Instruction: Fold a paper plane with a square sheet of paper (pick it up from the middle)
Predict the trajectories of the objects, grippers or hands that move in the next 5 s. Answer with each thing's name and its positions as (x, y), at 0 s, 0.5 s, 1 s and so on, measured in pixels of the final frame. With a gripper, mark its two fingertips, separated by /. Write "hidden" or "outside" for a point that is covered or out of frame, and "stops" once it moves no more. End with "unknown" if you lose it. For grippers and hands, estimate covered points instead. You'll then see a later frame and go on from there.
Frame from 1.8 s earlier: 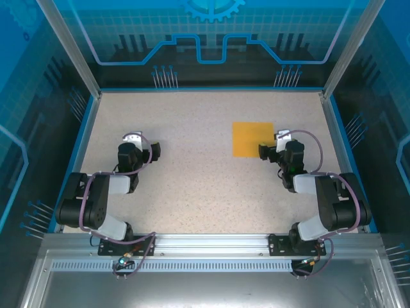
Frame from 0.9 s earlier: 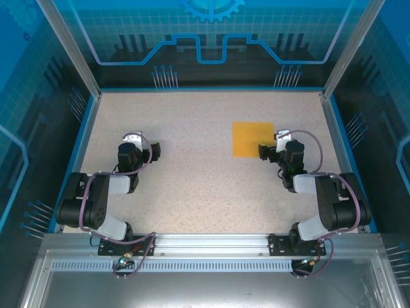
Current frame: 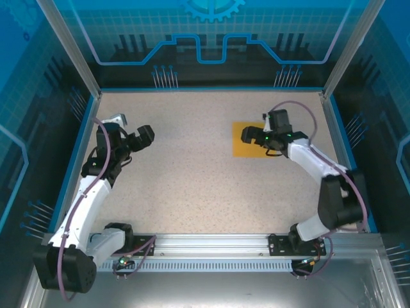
orange square paper sheet: (254, 139) (254, 139) (254, 147) (246, 161) (240, 172) (240, 172) (239, 172) (235, 171) (216, 167) (217, 169) (224, 173)
robot's left gripper: (128, 138)/(148, 130) (136, 146)/(156, 139) (138, 148)/(157, 140) (139, 149)/(159, 141) (140, 150)/(160, 142) (141, 150)/(161, 143) (142, 150)/(161, 143) (143, 151)/(162, 144) (156, 154)/(174, 146) (178, 165)/(195, 158) (189, 168)/(204, 161)
robot's right gripper: (245, 136)/(265, 140) (223, 139)/(241, 144) (224, 153)/(243, 158) (217, 178)/(239, 177) (229, 176)/(249, 168) (231, 178)/(248, 170) (232, 177)/(247, 170) (230, 175)/(237, 173) (211, 164)/(215, 165) (217, 173)/(227, 174) (224, 173)/(234, 174)

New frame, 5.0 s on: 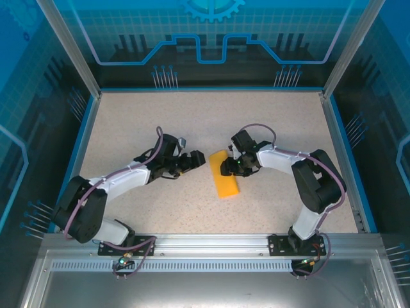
robot's left gripper: (189, 168)/(204, 161) (197, 170)/(210, 164) (199, 169)/(210, 163) (204, 167)/(211, 163) (212, 168)/(215, 166) (215, 166)/(216, 165) (215, 169)/(216, 168) (215, 170)/(216, 169) stops
robot's right gripper: (224, 173)/(234, 174) (226, 174)/(236, 174) (225, 175)/(237, 174) (225, 175)/(237, 175) (225, 176)/(237, 175) (225, 176)/(237, 176) (225, 177)/(238, 176) (225, 177)/(238, 176) (225, 177)/(238, 176) (224, 174)/(237, 174) (223, 162)/(229, 162)

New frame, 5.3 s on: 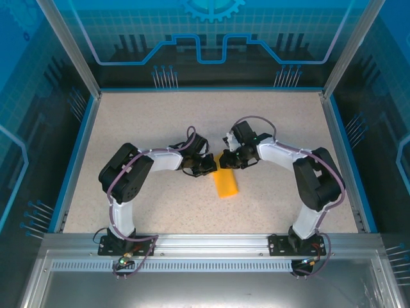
robot's right gripper: (221, 167)/(222, 167) (225, 170)/(226, 170) (232, 172)/(233, 172) (225, 164)/(227, 164) (228, 166)/(228, 166) (225, 158)/(226, 158) (225, 160)/(226, 160) (235, 150)/(235, 150) (224, 156)/(225, 156) (236, 150)/(237, 150) (228, 178)/(229, 178)

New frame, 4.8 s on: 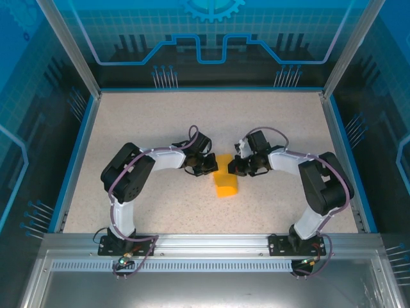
orange square paper sheet: (225, 175) (225, 175) (225, 175) (225, 175) (225, 175) (225, 175) (225, 175) (225, 175) (225, 175) (214, 176) (211, 176)
robot's left gripper: (214, 172)/(214, 172) (215, 172)/(215, 172) (215, 172)/(215, 172) (215, 172)/(215, 172) (214, 172)/(214, 172) (214, 172)/(214, 172) (214, 172)/(214, 172) (215, 171)/(215, 171) (215, 164)/(218, 163) (188, 172)/(197, 169) (177, 175)/(194, 166)
robot's right gripper: (228, 172)/(228, 172) (230, 182)/(230, 182) (231, 182)/(231, 182) (231, 182)/(231, 182) (242, 192)/(242, 192) (224, 172)/(224, 172) (231, 189)/(231, 189) (241, 193)/(241, 193) (231, 190)/(232, 190) (211, 193)/(212, 193) (206, 163)/(207, 163)

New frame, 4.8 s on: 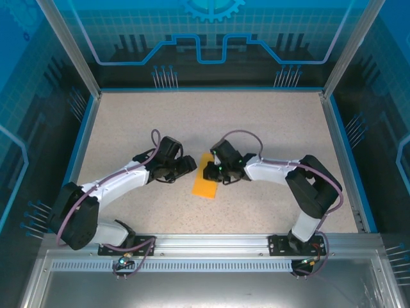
orange square paper sheet: (208, 176) (215, 175) (220, 175) (220, 175) (220, 175) (220, 175) (220, 175) (220, 175) (218, 175) (216, 176) (214, 176)
robot's left gripper: (180, 173)/(193, 167) (177, 176)/(196, 166) (203, 181)/(218, 175) (227, 185)/(232, 184) (227, 184)/(228, 184) (225, 184)/(225, 184) (223, 186)/(223, 186) (222, 186)/(222, 186) (222, 186)/(222, 186) (213, 188)/(213, 188) (213, 186)/(213, 186)
robot's right gripper: (205, 177)/(206, 177) (212, 165)/(213, 166) (236, 169)/(236, 169) (237, 172)/(239, 172) (233, 178)/(234, 179) (227, 177)/(228, 177) (227, 178)/(228, 178) (231, 174)/(232, 174) (244, 162)/(245, 162) (237, 167)/(237, 167) (225, 178)/(225, 178)

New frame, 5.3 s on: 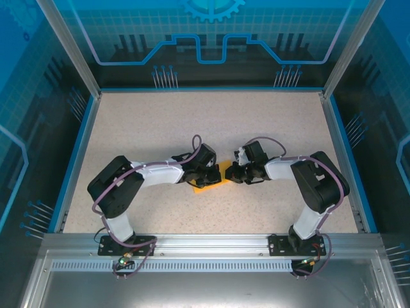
robot's left gripper: (219, 181)/(219, 181) (217, 184)/(217, 184) (212, 186)/(212, 186) (203, 188)/(203, 188) (192, 191)/(194, 190) (183, 164)/(193, 158) (154, 159)/(172, 148) (150, 158)/(168, 146) (153, 159)/(170, 147) (157, 159)/(174, 147) (158, 160)/(174, 148)
robot's right gripper: (225, 178)/(225, 178) (225, 178)/(226, 178) (225, 178)/(226, 178) (225, 178)/(225, 178) (225, 178)/(225, 178) (220, 166)/(225, 167) (199, 168)/(211, 170) (186, 175)/(197, 175) (208, 198)/(218, 194) (215, 181)/(229, 182) (211, 176)/(224, 177)

